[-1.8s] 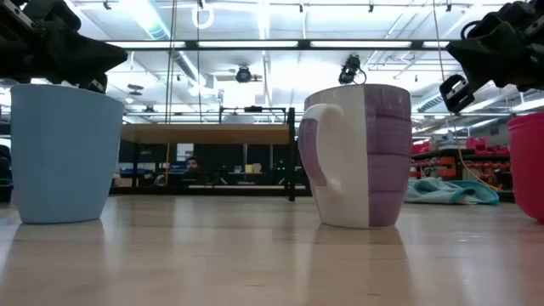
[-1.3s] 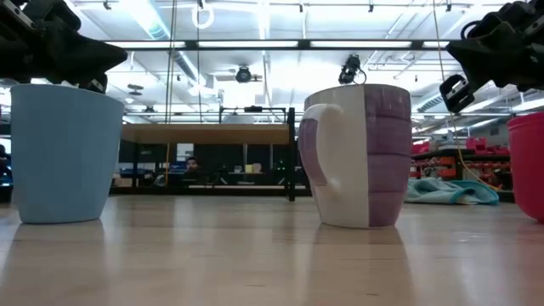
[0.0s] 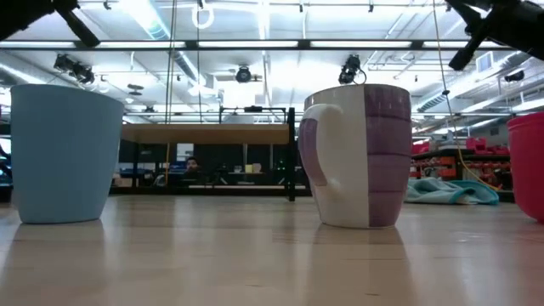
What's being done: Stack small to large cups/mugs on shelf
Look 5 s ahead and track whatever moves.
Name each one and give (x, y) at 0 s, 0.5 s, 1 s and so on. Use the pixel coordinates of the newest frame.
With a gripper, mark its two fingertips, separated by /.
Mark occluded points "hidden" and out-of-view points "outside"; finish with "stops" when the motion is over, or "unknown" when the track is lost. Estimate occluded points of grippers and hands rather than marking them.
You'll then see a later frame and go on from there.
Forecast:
red mug: (530, 167) (530, 167) (530, 167) (530, 167) (530, 167) (530, 167) (530, 167) (530, 167) (530, 167) (507, 152) (450, 114)
robot's left gripper: outside outside outside outside (130, 29)/(129, 26) (138, 50)/(139, 47) stops
robot's right gripper: outside outside outside outside outside outside outside outside outside outside (537, 112)/(537, 112)

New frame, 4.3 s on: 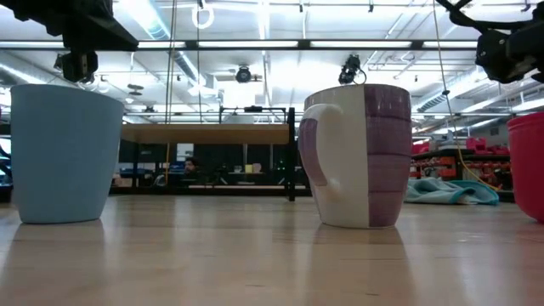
red mug: (530, 167) (473, 129) (415, 91) (359, 63) (312, 74) (277, 88) (261, 110) (245, 131) (232, 143) (234, 133) (251, 92)
robot's left gripper: (137, 50)/(137, 47) (138, 49)/(138, 47) (138, 49)/(138, 47) (138, 49)/(138, 48) (139, 50)/(139, 49) (143, 53)/(143, 53) (146, 57)/(146, 57) (146, 74)/(146, 74) (146, 87)/(146, 87) (125, 102)/(126, 101) (128, 100)/(128, 99)
robot's right gripper: outside outside (454, 73)/(454, 73) (363, 60)/(363, 60) (311, 77)/(311, 77) (287, 76)/(287, 76) (266, 76)/(266, 76) (262, 115)/(262, 115) (249, 133)/(249, 133) (254, 133)/(254, 133) (272, 85)/(272, 85)

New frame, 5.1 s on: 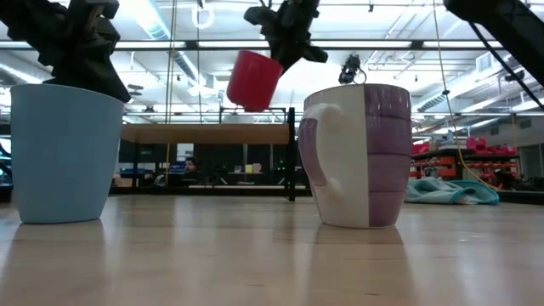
red mug: (254, 81) (257, 100) (261, 105) stops
robot's left gripper: (129, 98)/(129, 98) (132, 97)/(133, 96) (158, 75)/(159, 73) (212, 64)/(213, 62) (232, 78)/(233, 77) (236, 93)/(237, 92) stops
robot's right gripper: (272, 80)/(272, 80) (273, 98)/(273, 98) (276, 102)/(276, 102) (276, 102)/(276, 102) (280, 103)/(280, 103) (280, 103)/(280, 103) (278, 102)/(278, 102) (276, 102)/(278, 103) (271, 100)/(275, 102) (270, 87)/(273, 89) (280, 67)/(283, 69)

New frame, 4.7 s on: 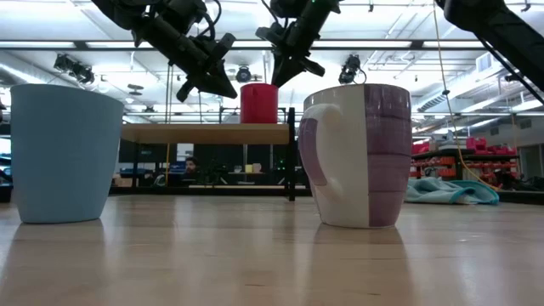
light blue cup: (65, 153) (65, 153) (65, 153) (65, 153) (65, 153) (65, 153) (67, 152) (75, 150) (83, 147) (114, 119) (177, 54)
robot's left gripper: (235, 96)/(235, 95) (225, 85)/(226, 84) (168, 73)/(169, 72) (124, 55)/(124, 54) (65, 70)/(65, 69) (62, 86)/(63, 84) (71, 108)/(73, 103) (69, 133)/(71, 129) (87, 134)/(88, 132) (119, 101)/(119, 101) (168, 51)/(168, 51)
robot's right gripper: (271, 86)/(274, 87) (292, 39)/(294, 41) outside outside (391, 60)/(393, 63) (383, 66)/(386, 69) (380, 65)/(383, 68) (375, 63)/(377, 66) stops

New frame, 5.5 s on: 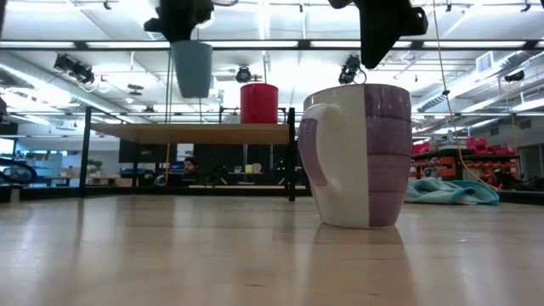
light blue cup: (192, 69) (197, 82) (201, 92) (201, 97) (202, 102) stops
robot's left gripper: (184, 62)/(184, 62) (195, 83)/(195, 83) (194, 86)/(194, 86) (194, 92)/(194, 92) (192, 93)/(193, 93) (194, 98)/(195, 98) (193, 98)/(195, 97) (192, 98)/(197, 96) (184, 78)/(191, 74) (172, 14)/(177, 8) (120, 44)/(123, 38)
robot's right gripper: (368, 66)/(370, 69) (367, 66)/(370, 69) (360, 72)/(363, 75) (359, 72)/(362, 75) (357, 71)/(361, 74) (356, 71)/(359, 74) (356, 71)/(359, 74) (356, 71)/(359, 74) (356, 69)/(359, 72) (390, 10)/(394, 15) outside

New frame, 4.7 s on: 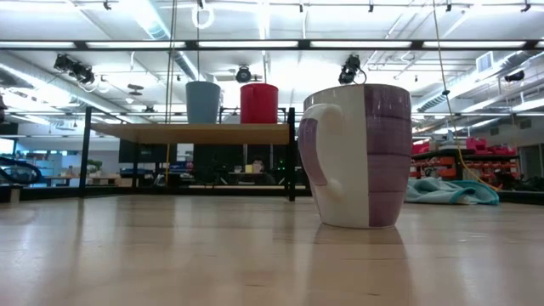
purple and white mug: (356, 156) (356, 156) (356, 156) (356, 156) (344, 157) (334, 157) (326, 157) (285, 157) (236, 155) (221, 154) (216, 154)
robot's left gripper: outside (125, 69)/(129, 63) (129, 99)/(133, 88) (148, 117)/(153, 103) (155, 114)/(160, 102) (157, 114)/(161, 102) (158, 115)/(162, 104) (162, 116)/(166, 106) (164, 116)/(168, 106) (161, 112)/(165, 103) (162, 106)/(166, 96)
robot's right gripper: outside (392, 34)/(396, 39) (442, 76)/(446, 81) (497, 130)/(502, 135) (410, 159)/(410, 160) (373, 165)/(373, 165) (386, 156)/(386, 156) (335, 167)/(335, 167) (291, 154)/(291, 154) (280, 161)/(280, 161) (273, 156)/(273, 156)

